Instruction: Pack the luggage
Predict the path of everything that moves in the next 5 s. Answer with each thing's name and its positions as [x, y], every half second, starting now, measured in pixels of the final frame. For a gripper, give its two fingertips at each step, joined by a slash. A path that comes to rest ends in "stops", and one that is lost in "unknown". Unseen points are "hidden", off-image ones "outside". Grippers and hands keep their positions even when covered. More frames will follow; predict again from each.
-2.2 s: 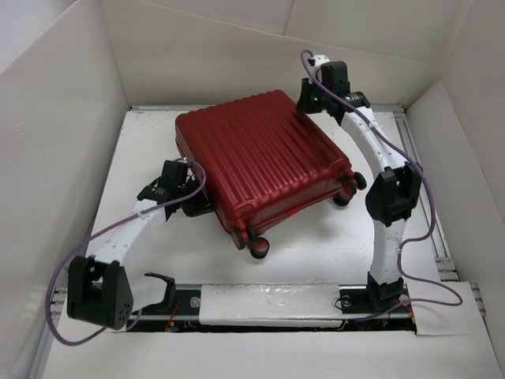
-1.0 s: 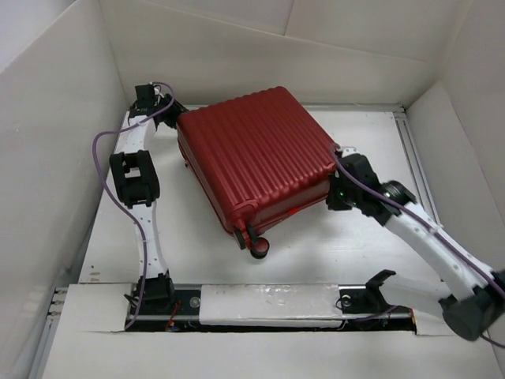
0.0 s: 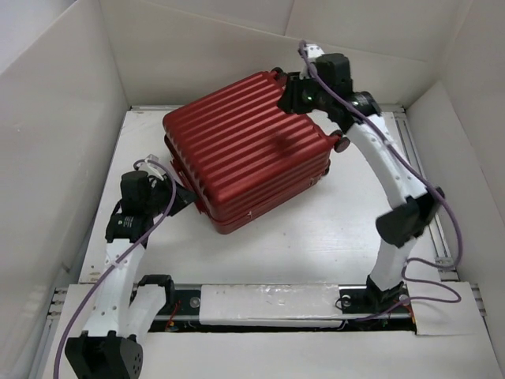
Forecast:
red ribbed hard-shell suitcase: [249, 150] [249, 150] [249, 150] [249, 150] [249, 150] [249, 150] [249, 150] [249, 150] [258, 151] [266, 159] [266, 159]
robot's left gripper: [193, 198]/[197, 195] [166, 188]/[170, 185] [183, 180]/[187, 176] [191, 179]/[192, 177] [180, 187]/[183, 184] [174, 197]/[184, 188] [177, 192]/[184, 185] [184, 188]/[189, 184] [194, 191]/[197, 189] [224, 217]/[229, 214] [157, 117]/[169, 104]
robot's right gripper: [279, 104]/[288, 103] [286, 217]/[293, 210] [257, 215]/[265, 209] [242, 227]/[250, 220] [266, 223]/[275, 216] [275, 229]/[285, 222] [273, 233]/[283, 226] [274, 233]/[284, 227] [290, 221]/[300, 218] [324, 187]/[332, 187] [327, 184]/[331, 184]

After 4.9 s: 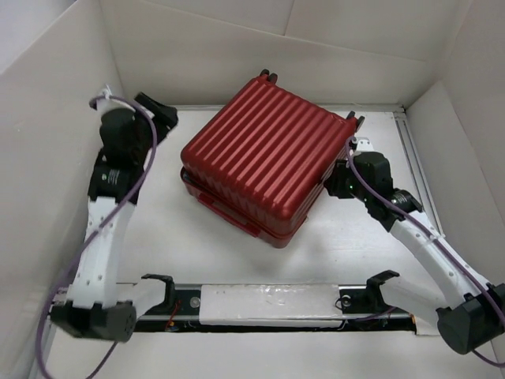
red ribbed hard-shell suitcase: [266, 159] [266, 159] [266, 159] [261, 156] [259, 155] [259, 155] [259, 156] [255, 154] [251, 152] [245, 152] [235, 162]
robot's left gripper: [159, 127]/[177, 110] [186, 139]/[188, 137] [197, 141]/[199, 139] [232, 143]/[233, 142] [173, 116]/[180, 109] [193, 139]/[195, 137] [197, 141]/[199, 140] [192, 120]/[194, 119] [180, 151]/[182, 149] [174, 134]/[177, 132] [158, 168]/[169, 160]
robot's right gripper: [326, 182]/[333, 182] [321, 189]/[321, 189] [311, 201]/[311, 201] [303, 199]/[303, 199] [305, 188]/[305, 188] [306, 196]/[306, 196] [297, 204]/[297, 204] [307, 214]/[307, 214] [313, 208]/[313, 208] [311, 206]/[313, 206] [295, 204]/[301, 203]

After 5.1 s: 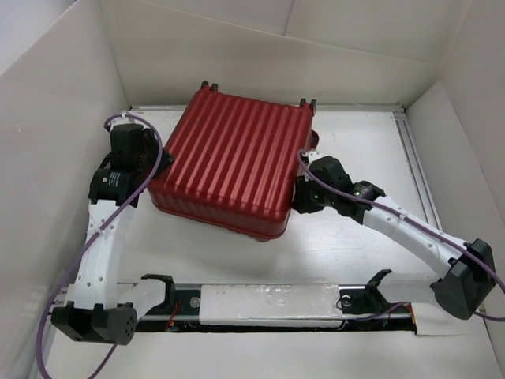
red ribbed hard-shell suitcase: [234, 164] [234, 164] [234, 164] [236, 163] [237, 163] [237, 163] [237, 163] [237, 162] [243, 162] [256, 163] [263, 159]
robot's left gripper: [161, 163]/[171, 156] [181, 193]/[183, 192] [197, 237]/[202, 231] [210, 226]/[214, 218] [216, 222]/[219, 217] [216, 222]/[219, 217] [217, 221]/[220, 217] [217, 220]/[220, 216] [216, 218]/[219, 215] [213, 216]/[216, 212] [243, 223]/[248, 221]
robot's right gripper: [291, 206]/[297, 205] [296, 217]/[297, 216] [289, 221]/[295, 216] [288, 218]/[294, 213] [287, 221]/[293, 216] [283, 217]/[291, 210] [284, 212]/[285, 210] [281, 219]/[281, 219] [271, 241]/[271, 241] [259, 245]/[259, 245] [292, 236]/[292, 236]

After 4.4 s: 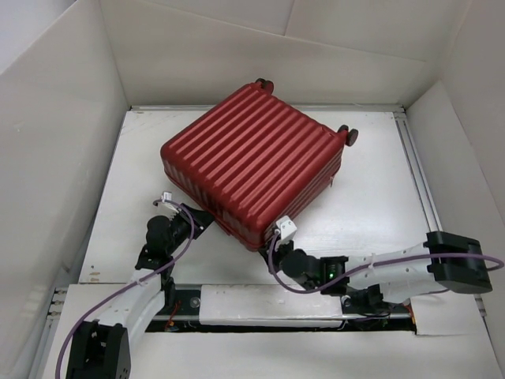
red ribbed hard-shell suitcase: [255, 164] [262, 160] [268, 156] [274, 158] [275, 159] [274, 161] [273, 163] [273, 164] [273, 164] [271, 163] [260, 155]
robot's left gripper: [213, 215]/[216, 212] [236, 224]/[241, 221] [251, 215]/[255, 212] [256, 221]/[260, 218] [257, 222]/[261, 219] [256, 224]/[260, 221] [251, 234]/[259, 230] [211, 215]/[224, 210] [194, 103]/[212, 92] [177, 150]/[186, 135] [181, 148]/[187, 136]
robot's right gripper: [258, 249]/[258, 249] [286, 238]/[286, 238] [291, 234]/[291, 234] [288, 245]/[288, 245] [273, 238]/[273, 238] [263, 232]/[263, 232] [236, 246]/[250, 234] [309, 172]/[309, 172] [359, 187]/[359, 187] [330, 194]/[330, 194] [312, 164]/[312, 164]

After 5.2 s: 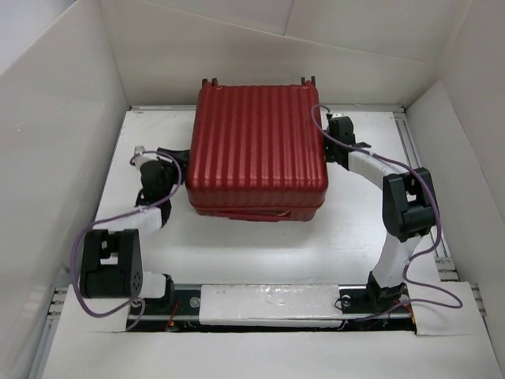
red ribbed hard-shell suitcase: [257, 153] [270, 160] [275, 164] stops
robot's left gripper: [190, 162]/[194, 150] [224, 208]/[232, 199] [221, 218]/[227, 214] [217, 224]/[223, 219] [218, 229]/[225, 224] [213, 216]/[218, 212] [220, 219]/[226, 215] [223, 217]/[227, 215] [227, 213]/[228, 213] [229, 210]/[230, 209] [231, 210]/[232, 209]
robot's right gripper: [313, 155]/[313, 155] [327, 138]/[328, 138] [334, 125]/[344, 122] [335, 203]/[335, 203] [328, 207]/[333, 207] [328, 205]/[335, 205] [330, 206]/[336, 207] [328, 202]/[328, 202] [327, 206]/[327, 206] [297, 225]/[297, 225] [240, 271]/[240, 271]

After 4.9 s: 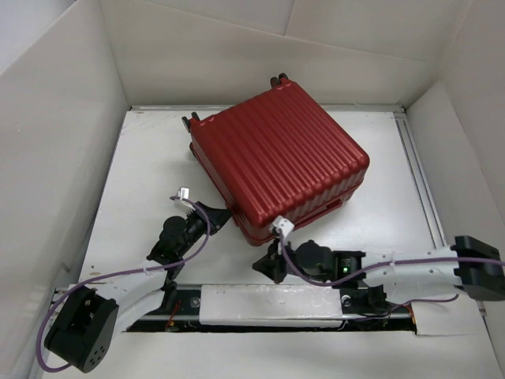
robot's right gripper: [253, 264]/[253, 264] [262, 259]/[262, 259] [299, 230]/[308, 228] [297, 223]/[305, 221] [293, 221]/[301, 219] [293, 212]/[293, 212] [299, 211]/[299, 211] [287, 219]/[287, 219] [291, 223]/[298, 220] [295, 212]/[295, 212] [266, 238]/[266, 238]

